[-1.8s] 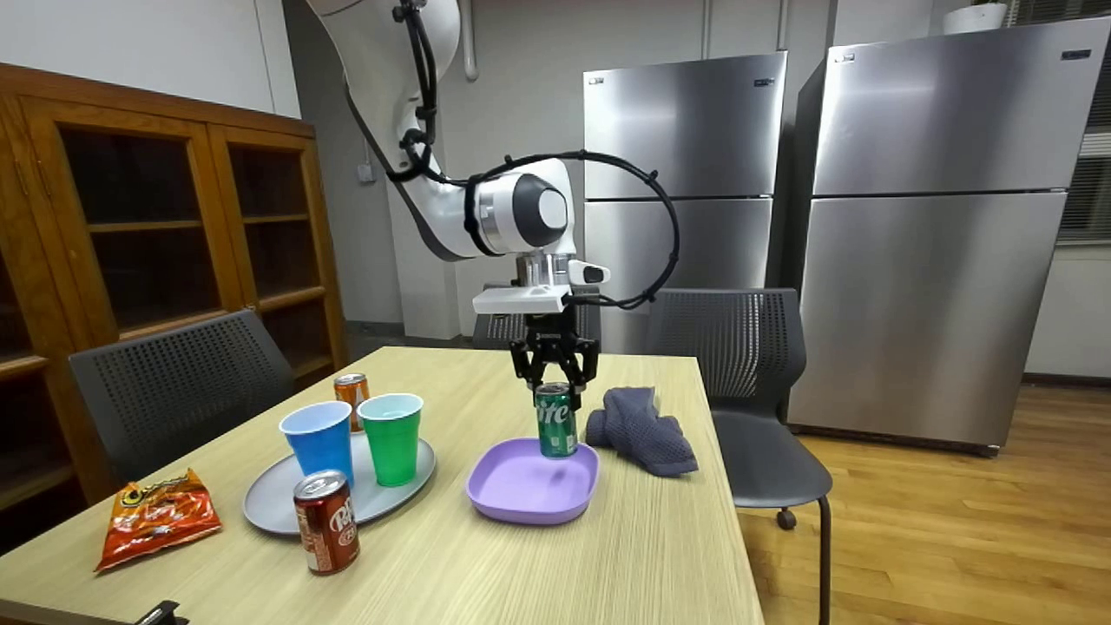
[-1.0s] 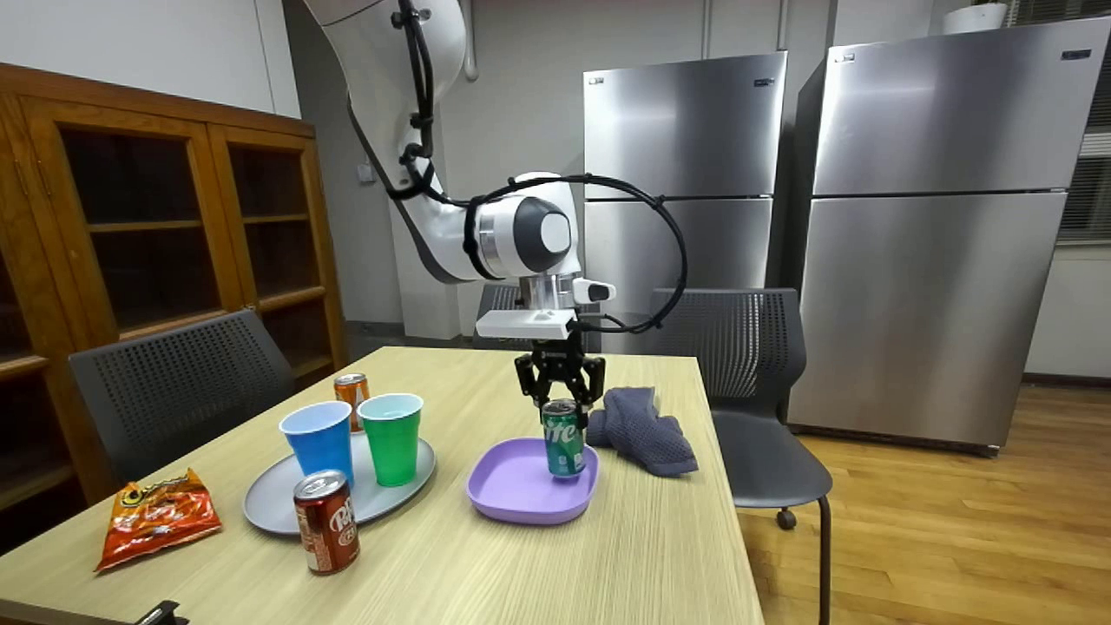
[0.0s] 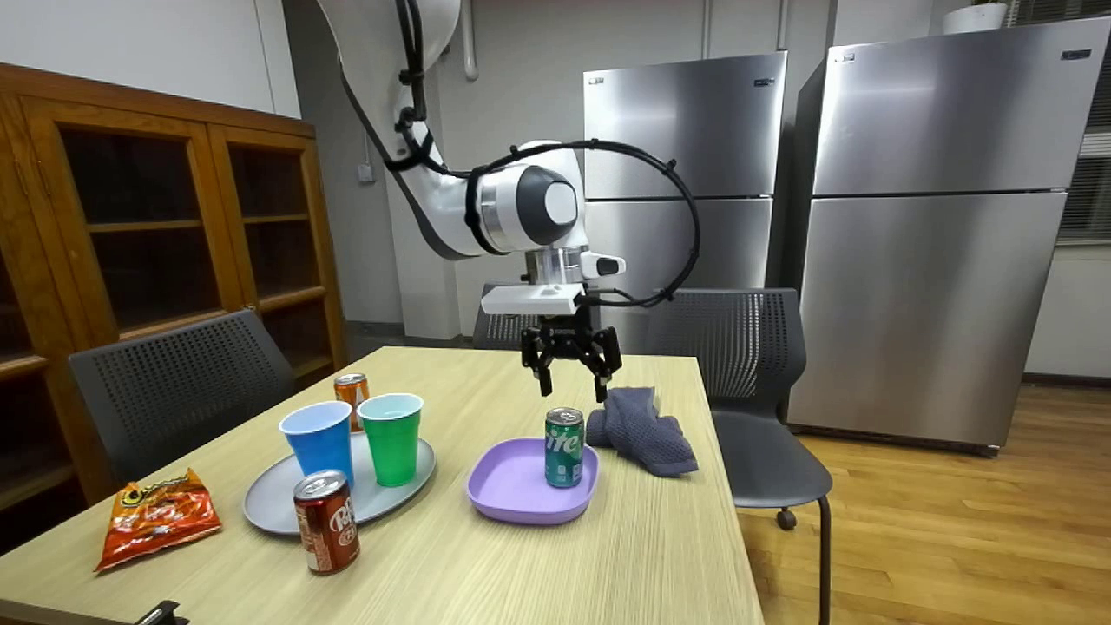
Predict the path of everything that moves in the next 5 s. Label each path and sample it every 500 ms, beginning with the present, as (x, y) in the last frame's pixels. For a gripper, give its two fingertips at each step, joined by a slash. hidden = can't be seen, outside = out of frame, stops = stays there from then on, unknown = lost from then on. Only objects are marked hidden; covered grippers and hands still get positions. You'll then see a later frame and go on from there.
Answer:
gripper: (602, 401)/(549, 397) (584, 356)/(528, 356) (545, 343)/(486, 345) (543, 344)/(484, 347) (540, 328)/(480, 331) (513, 300)/(449, 304) (463, 311)/(394, 315) (404, 333)/(329, 335) (365, 374)/(285, 379) (344, 412)/(259, 418) (348, 435)/(265, 442)

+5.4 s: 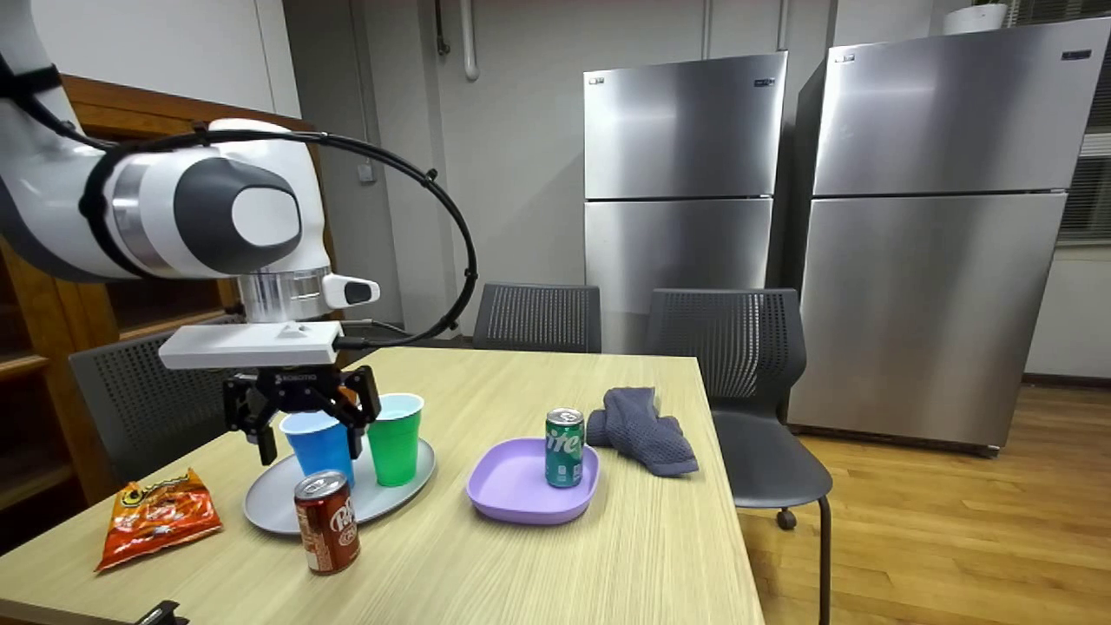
dark red Dr Pepper can: (326, 523) (326, 523) (326, 523) (326, 522) (324, 522) (324, 519) (346, 485) (369, 452) (426, 444) (466, 451) (497, 462)
gripper: (354, 453)/(274, 460) (358, 478)/(277, 488) (357, 493)/(276, 506) (363, 496)/(284, 509) (362, 501)/(294, 512) (347, 505)/(295, 512) (361, 479)/(311, 482) (393, 441)/(345, 443) (450, 431)/(403, 432) (495, 442)/(450, 442) (519, 455)/(477, 453)

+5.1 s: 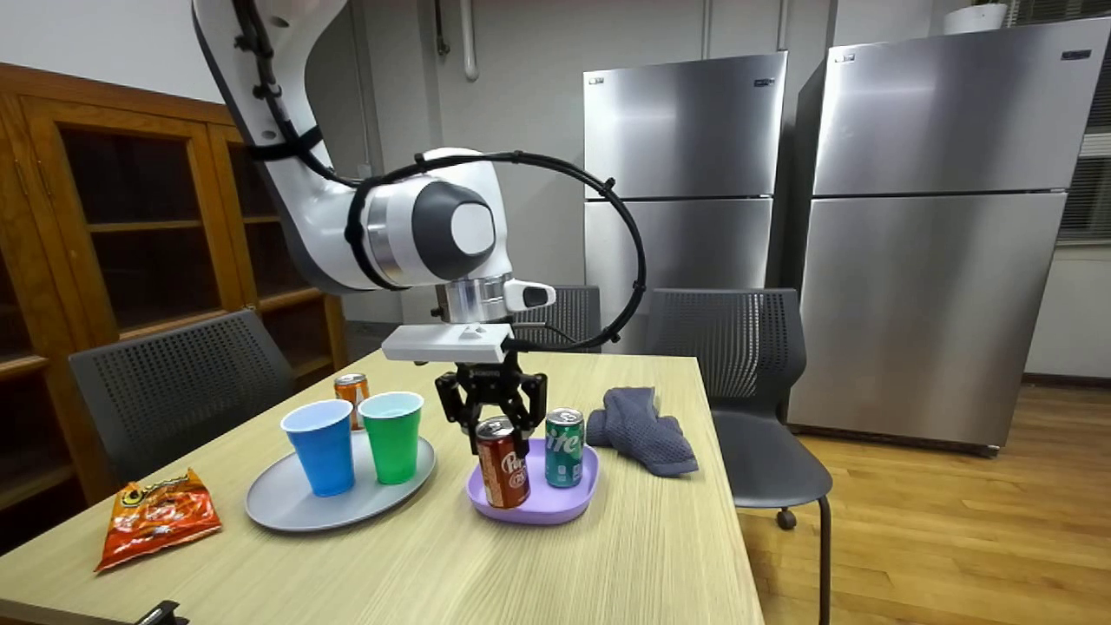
dark red Dr Pepper can: (502, 464) (521, 456) (528, 469) stops
gripper: (522, 455)/(480, 453) (541, 448)/(501, 445) (546, 463)/(507, 460) (554, 461)/(506, 455) (567, 426)/(508, 422) (546, 365)/(488, 367) (490, 334)/(436, 334) (448, 326)/(396, 324) (446, 326)/(394, 325) (439, 328)/(387, 327) (407, 327)/(356, 328)

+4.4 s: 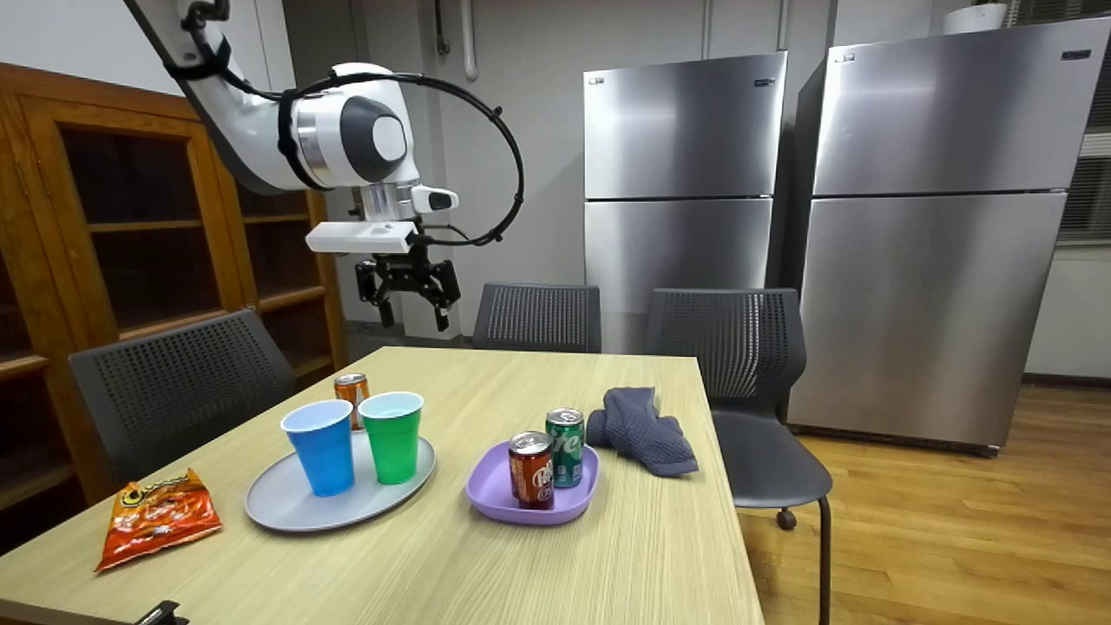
orange soda can: (354, 403) (354, 403) (354, 403) (354, 403) (354, 403) (354, 403) (354, 403) (354, 403) (354, 403) (355, 402) (368, 384)
gripper: (443, 328)/(392, 327) (412, 326)/(361, 326) (395, 337)/(345, 337) (384, 351)/(336, 351) (376, 359)/(328, 358) (374, 371)/(326, 370) (373, 381)/(326, 380) (378, 384)/(331, 385) (379, 387)/(332, 389) (377, 393)/(338, 395) (373, 393)/(342, 396)

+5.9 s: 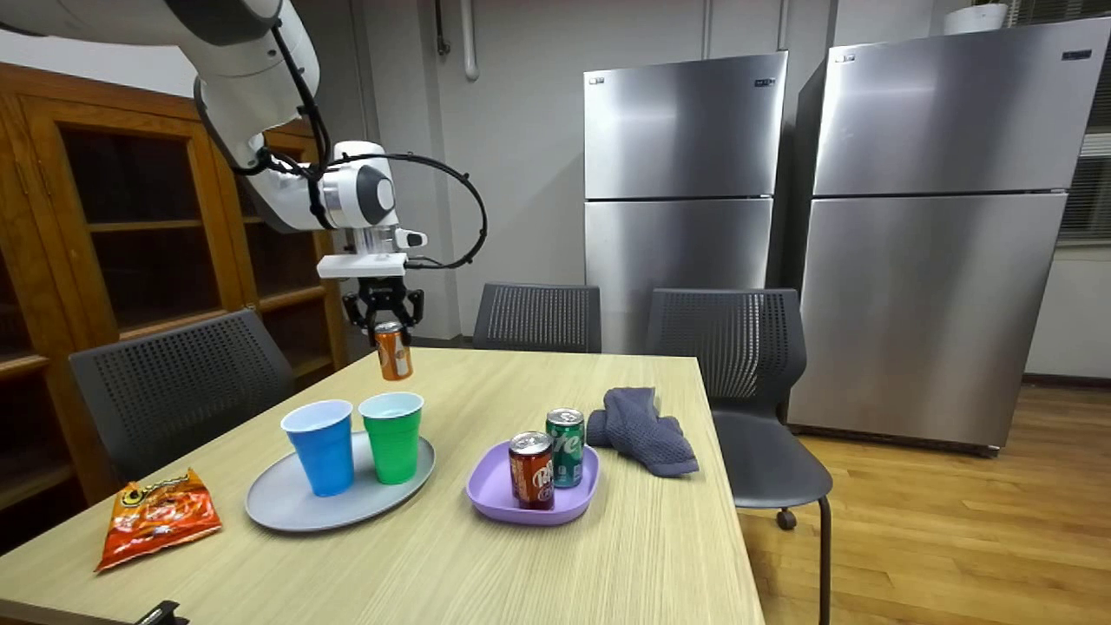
orange soda can: (392, 351) (419, 348) (451, 362) (471, 380) (483, 400) (496, 420) (506, 428) (510, 434) (510, 442) stops
gripper: (408, 343)/(377, 345) (434, 339)/(403, 341) (466, 351)/(433, 354) (497, 368)/(462, 371) (516, 387)/(479, 390) (516, 411)/(479, 414) (526, 418)/(488, 421) (530, 423)/(492, 426) (530, 429)/(491, 432) (541, 396)/(484, 401) (541, 356)/(484, 362)

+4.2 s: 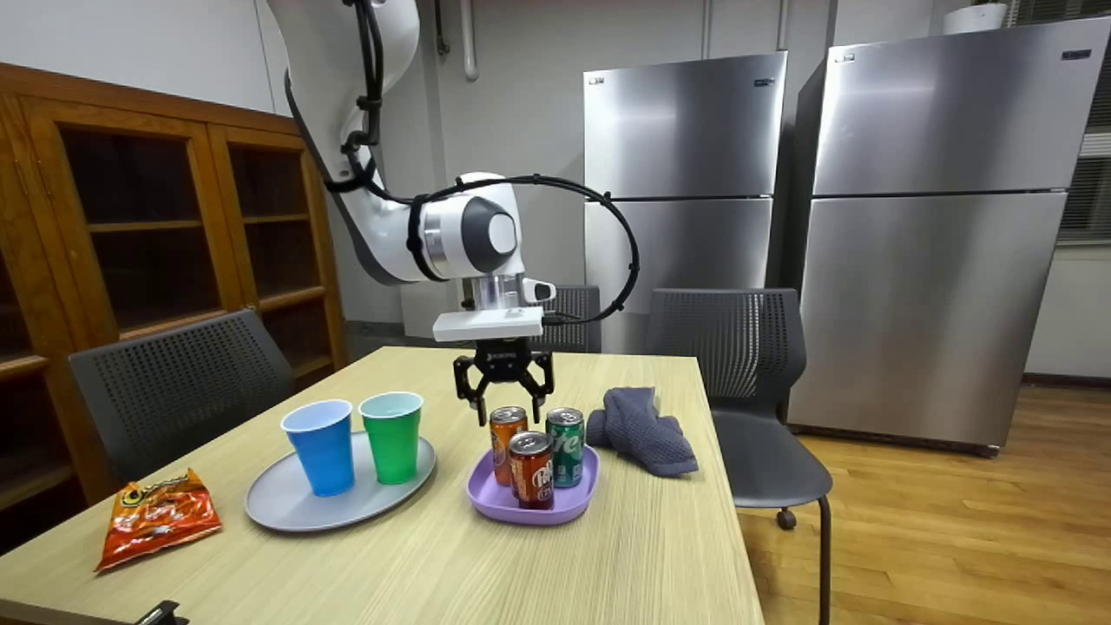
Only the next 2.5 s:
gripper: (536, 421)/(486, 425) (542, 378)/(485, 384) (537, 344)/(479, 348) (516, 334)/(456, 337) (497, 330)/(436, 331) (495, 330)/(434, 332)

